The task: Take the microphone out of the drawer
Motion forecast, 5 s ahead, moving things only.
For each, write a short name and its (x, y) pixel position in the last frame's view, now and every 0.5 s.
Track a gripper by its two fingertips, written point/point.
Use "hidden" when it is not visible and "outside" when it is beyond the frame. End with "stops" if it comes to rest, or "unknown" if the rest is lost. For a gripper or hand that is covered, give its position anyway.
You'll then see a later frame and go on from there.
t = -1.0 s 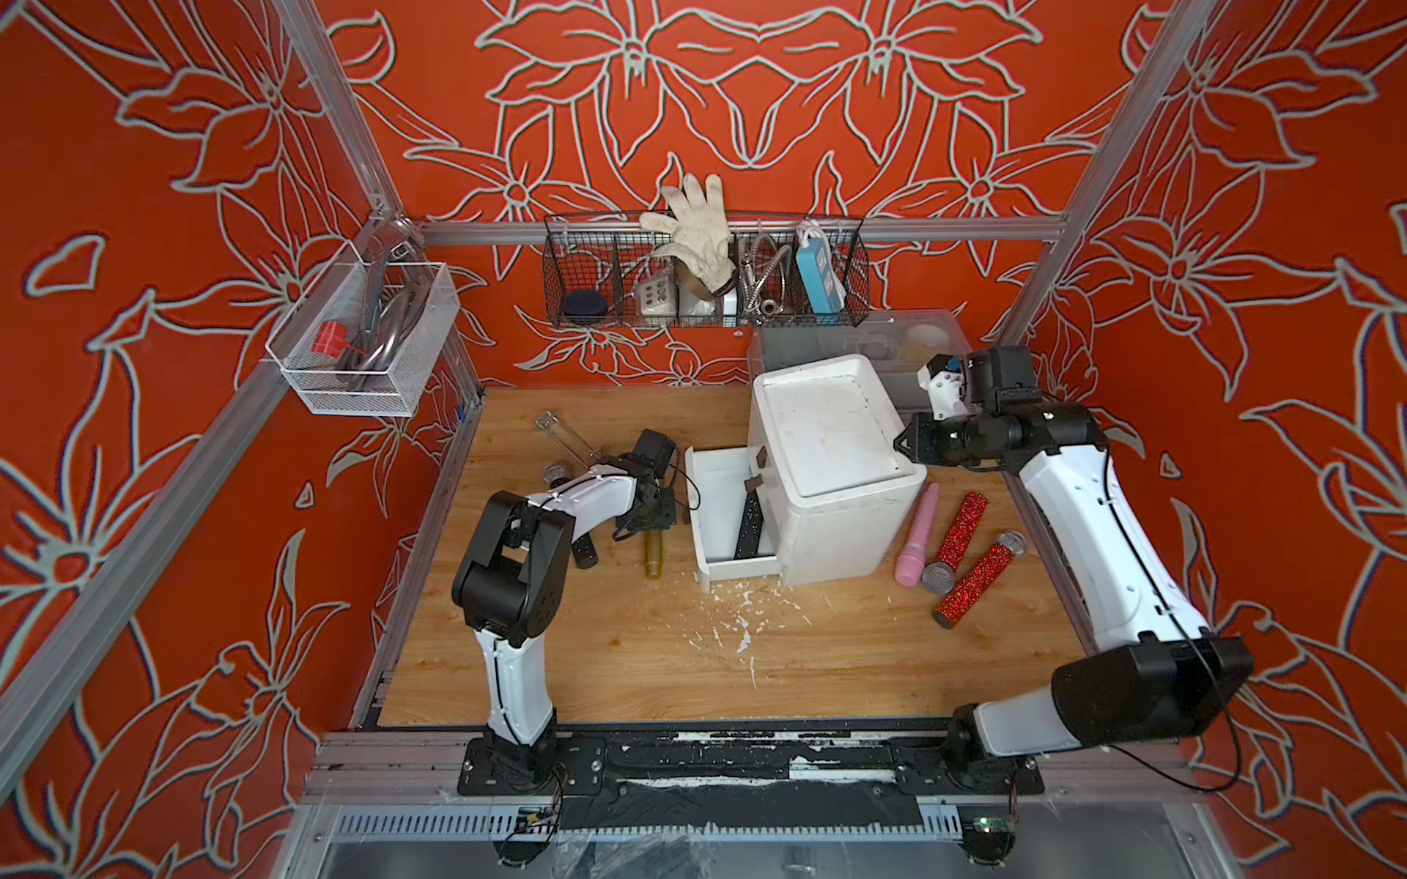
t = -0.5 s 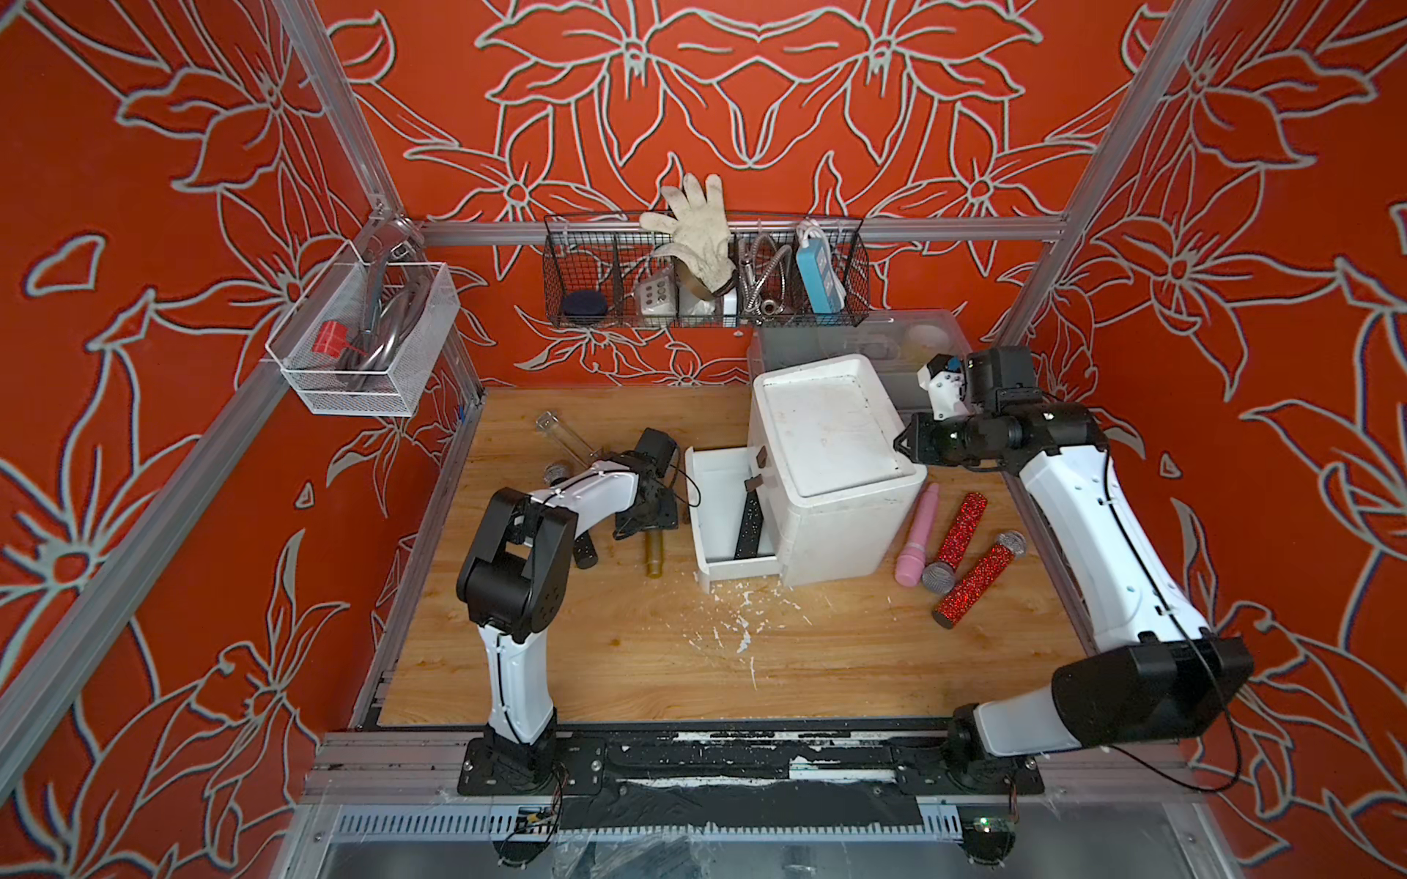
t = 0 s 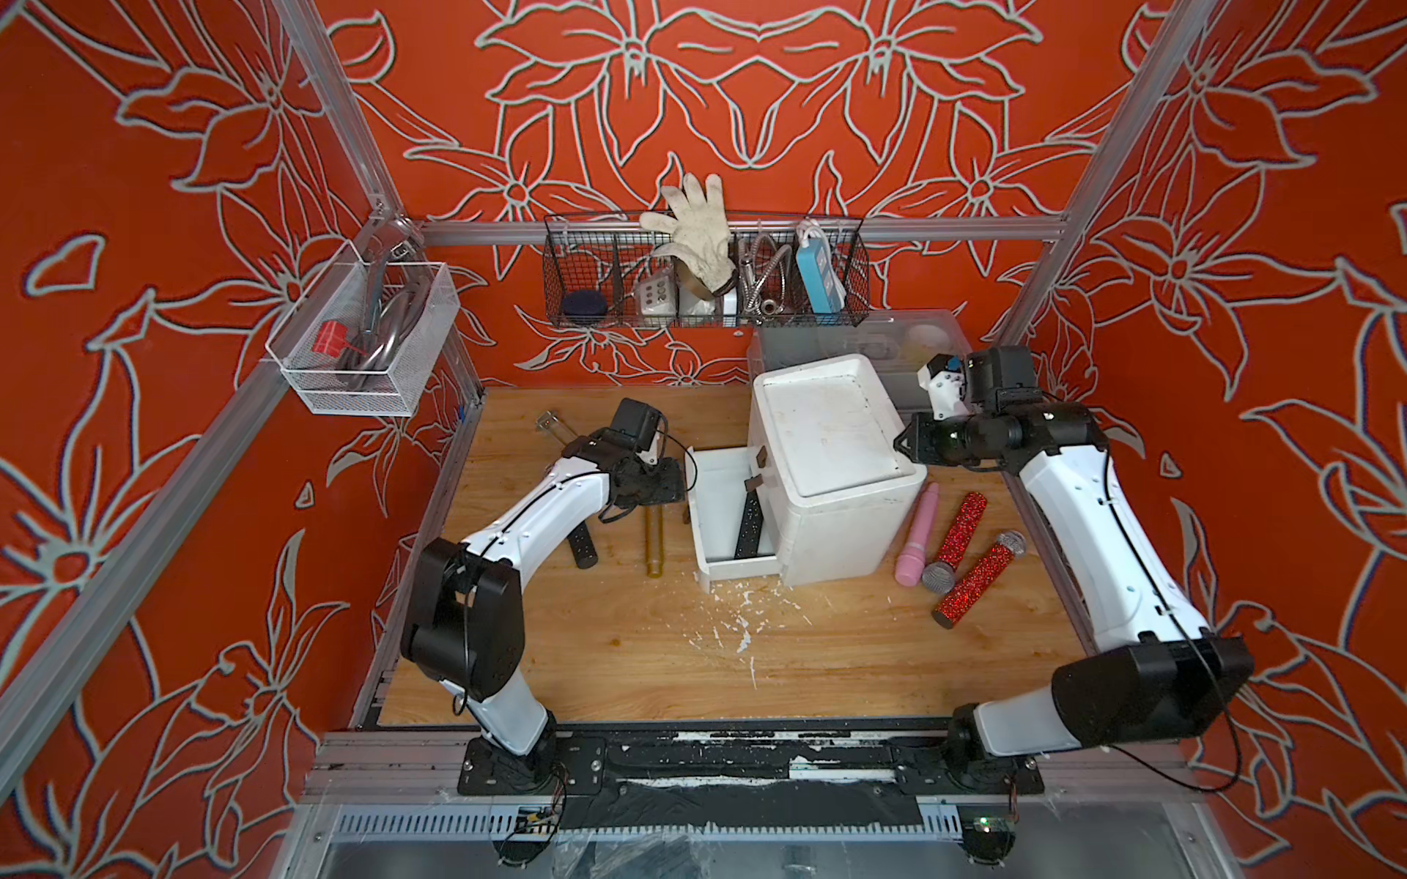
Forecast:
black microphone: (752, 514) (752, 514) (752, 514) (747, 514) (741, 513) (735, 512) (729, 510) (728, 496) (692, 486) (641, 493) (629, 530)
robot's left gripper: (650, 493)/(685, 488) (708, 517)/(742, 522) (727, 528)/(760, 536) (729, 530)/(761, 537) (732, 531)/(748, 536) (724, 530)/(741, 535) (719, 530)/(737, 533) (723, 508)/(742, 509) (699, 485)/(719, 485) (626, 520)/(646, 518) (618, 549)/(637, 547)

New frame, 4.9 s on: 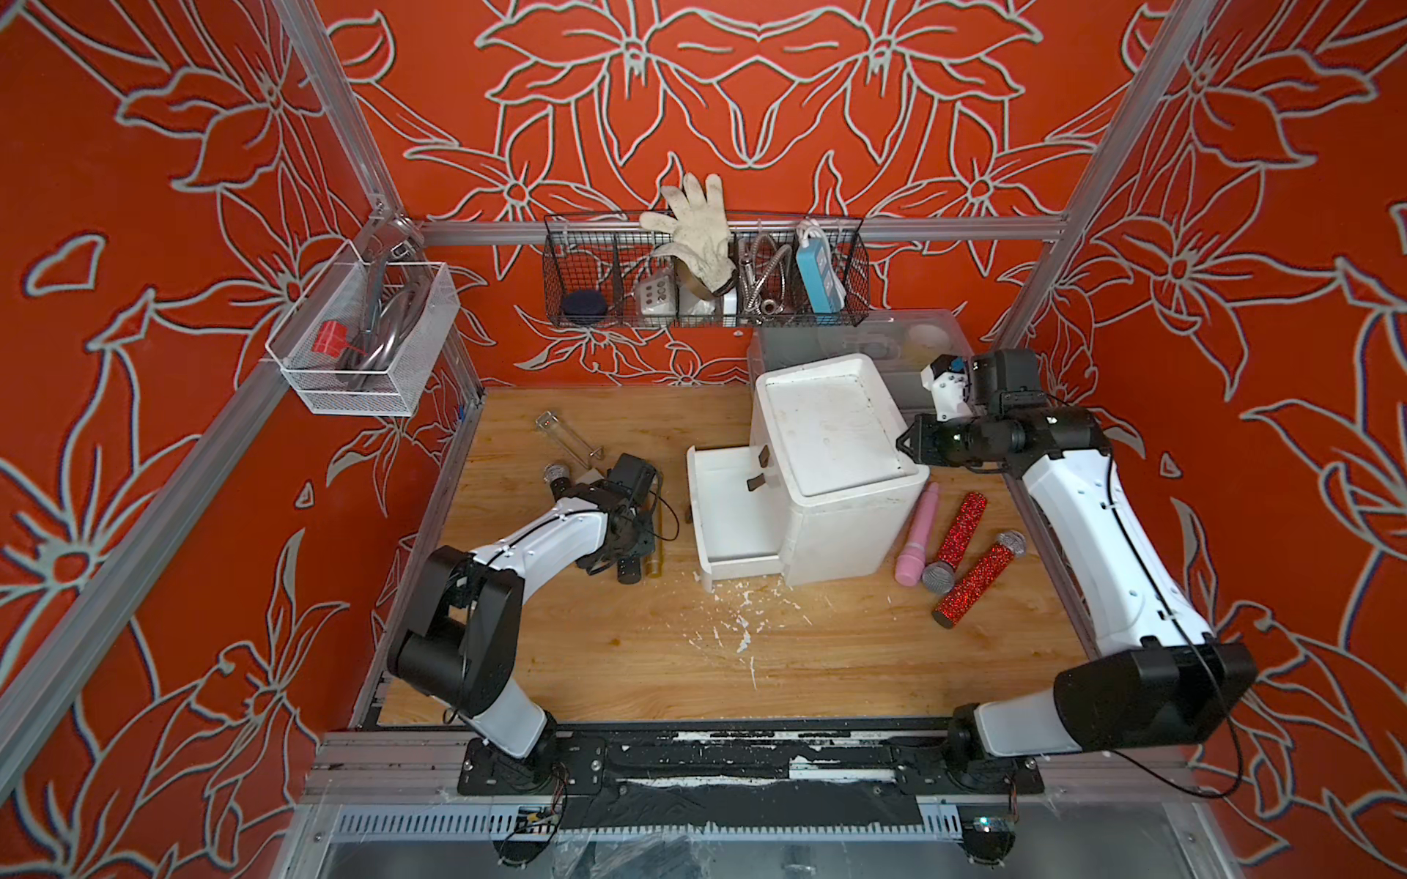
white plastic drawer: (743, 512) (743, 512) (743, 512) (743, 512) (743, 512) (743, 512) (743, 512) (756, 512) (802, 512) (816, 512) (816, 512)
robot's left gripper: (619, 546)/(638, 544) (621, 554)/(640, 551) (619, 555)/(646, 551) (605, 527)/(658, 518) (638, 504)/(675, 495) (671, 523)/(673, 522) (687, 516)/(688, 515) (704, 512)/(705, 511) (751, 505)/(752, 504) (759, 503)/(761, 502) (712, 491)/(744, 468)
robot's right gripper: (898, 443)/(908, 444) (898, 443)/(907, 444) (898, 443)/(907, 444) (898, 443)/(907, 444) (898, 443)/(907, 444) (898, 443)/(907, 444) (897, 443)/(907, 444) (897, 443)/(907, 444) (897, 443)/(907, 444) (897, 443)/(907, 444) (895, 407)/(948, 415)

